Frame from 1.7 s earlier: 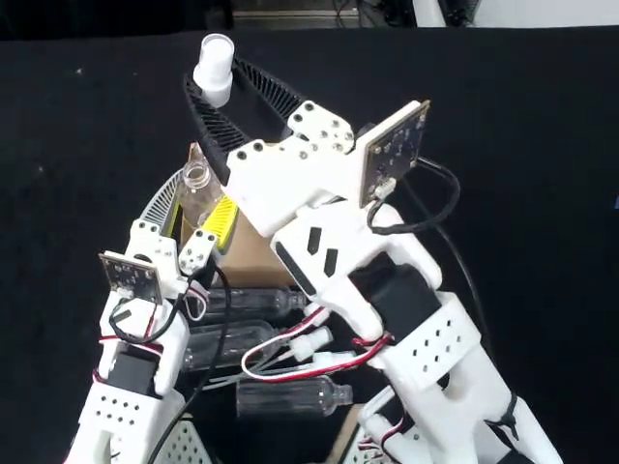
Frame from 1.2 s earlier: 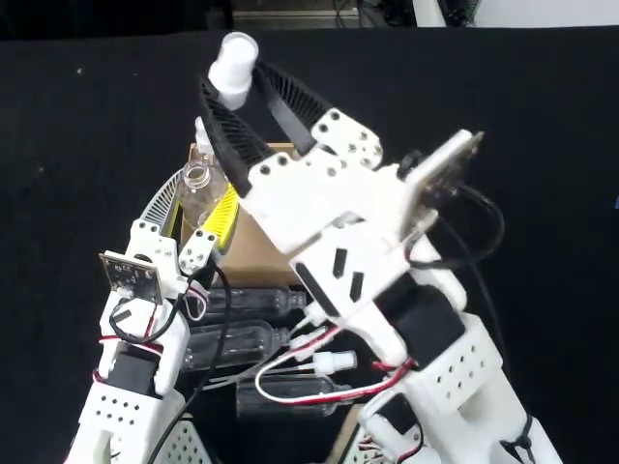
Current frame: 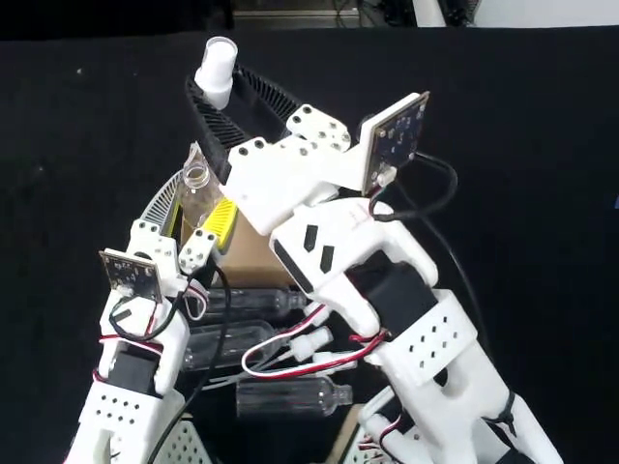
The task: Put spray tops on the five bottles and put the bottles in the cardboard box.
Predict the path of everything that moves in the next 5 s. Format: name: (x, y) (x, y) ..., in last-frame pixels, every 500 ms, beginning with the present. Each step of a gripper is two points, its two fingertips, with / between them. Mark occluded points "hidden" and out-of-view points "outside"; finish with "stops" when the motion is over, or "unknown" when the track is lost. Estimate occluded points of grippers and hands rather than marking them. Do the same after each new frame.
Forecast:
white spray top: (217, 74) (221, 76) (210, 84) (192, 164) (192, 165) (192, 165) (186, 164) (150, 158) (92, 152) (116, 149) (185, 162)
clear plastic bottle: (204, 205) (204, 205) (204, 205) (204, 205) (204, 205) (204, 205) (199, 204) (169, 197) (121, 185) (139, 183) (197, 198)
left gripper: (184, 169)/(236, 173) (184, 169)/(236, 173) (184, 169)/(236, 173) (184, 169)/(236, 173) (184, 169)/(236, 173) (184, 169)/(236, 173) (178, 168)/(231, 171) (138, 165)/(194, 160) (81, 161)/(137, 146) (105, 157)/(158, 147) (173, 166)/(225, 168)
right gripper: (190, 78)/(235, 66) (193, 81)/(240, 68) (185, 91)/(231, 76) (163, 147)/(209, 111) (287, 89)/(335, 68) (351, 153)/(381, 139) (399, 204)/(415, 196) (385, 206)/(400, 198) stops

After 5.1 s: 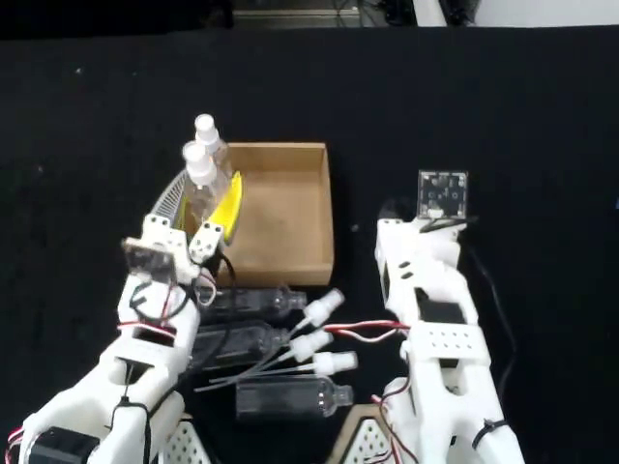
left gripper: (187, 168)/(238, 172) (194, 164)/(242, 168) (191, 170)/(236, 173) (188, 173)/(232, 175) (190, 168)/(234, 169) (192, 171)/(236, 172) (192, 170)/(238, 171) (194, 170)/(248, 174) (193, 171)/(255, 176) (193, 171)/(252, 175) (191, 152)/(251, 159)

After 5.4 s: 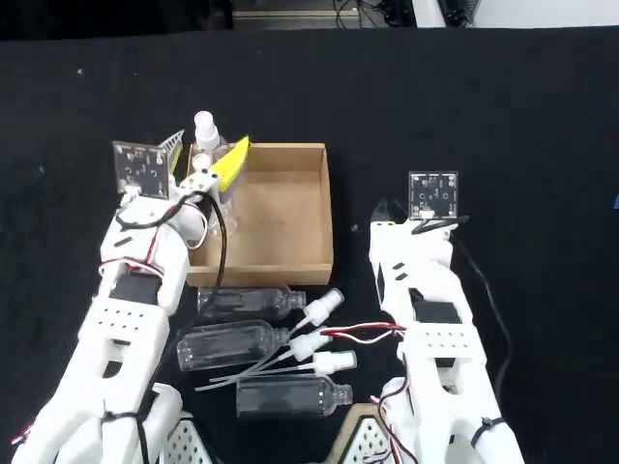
left gripper: (184, 130)/(248, 136) (174, 130)/(212, 132) (178, 173)/(209, 177) (183, 210)/(207, 215) (188, 219)/(210, 224) (193, 229)/(213, 233) (194, 234)/(213, 238) (188, 232)/(207, 236) (177, 235)/(198, 238) (165, 239)/(187, 242) (152, 243)/(177, 245)

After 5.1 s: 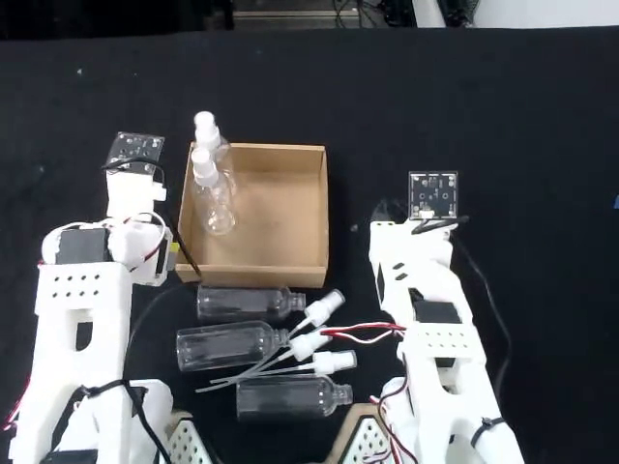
clear plastic bottle: (230, 345) (230, 345) (230, 345) (233, 348) (238, 354) (238, 354) (237, 345) (213, 328) (133, 300) (40, 308) (35, 331)
left gripper: (150, 244)/(175, 246) (165, 273)/(187, 298) (197, 311)/(215, 364) (209, 330)/(225, 382) (210, 339)/(223, 377) (210, 341)/(222, 376) (205, 333)/(218, 369) (177, 320)/(193, 357) (98, 302)/(126, 335) (14, 318)/(53, 336) (8, 328)/(53, 342)

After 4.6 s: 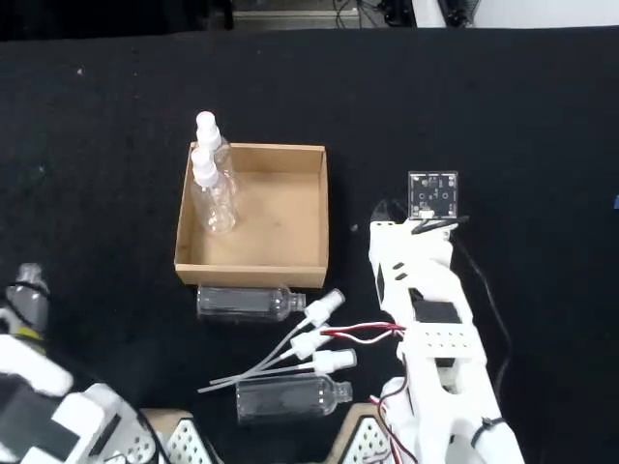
clear plastic bottle: (25, 321) (38, 334) (36, 334) (36, 334) (30, 328) (27, 338) hidden hidden (27, 338) (48, 307) (80, 257)
left gripper: (2, 330)/(42, 345) (10, 328)/(56, 341) (12, 304)/(67, 308) (19, 313)/(78, 325) (17, 311)/(67, 322) (14, 323)/(60, 337) (18, 315)/(71, 326) (17, 319)/(67, 331) (15, 322)/(60, 336) (29, 282)/(73, 284) (48, 227)/(85, 209)

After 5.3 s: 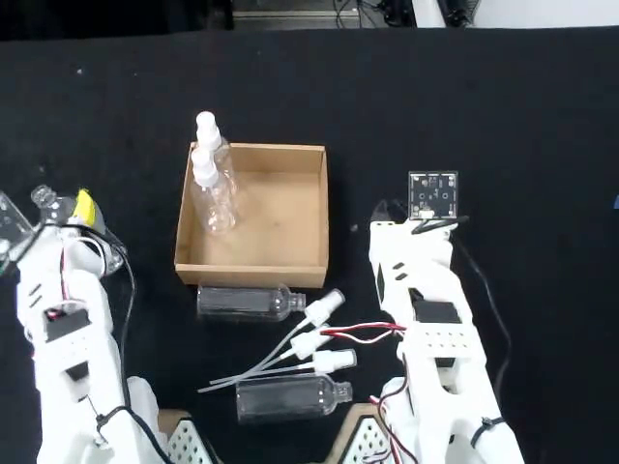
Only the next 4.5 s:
clear plastic bottle: (82, 230) (82, 243) (79, 249) (92, 239) (94, 241) stops
white spray top: (324, 363) (324, 363) (324, 363) (324, 363) (324, 363) (324, 363) (324, 363) (321, 359) (320, 363) (350, 346)
left gripper: (47, 212)/(83, 189) (45, 228)/(81, 205) (42, 233)/(79, 209) (50, 222)/(94, 197) (53, 224)/(97, 199) (55, 225)/(101, 200) stops
right gripper: (377, 207)/(391, 200) (376, 211)/(390, 204) (378, 233)/(392, 227) (384, 263)/(399, 257) (365, 305)/(372, 291) (345, 347)/(346, 326) (331, 372)/(328, 346) (325, 371)/(323, 347) (325, 373)/(321, 353) (355, 355)/(352, 335)

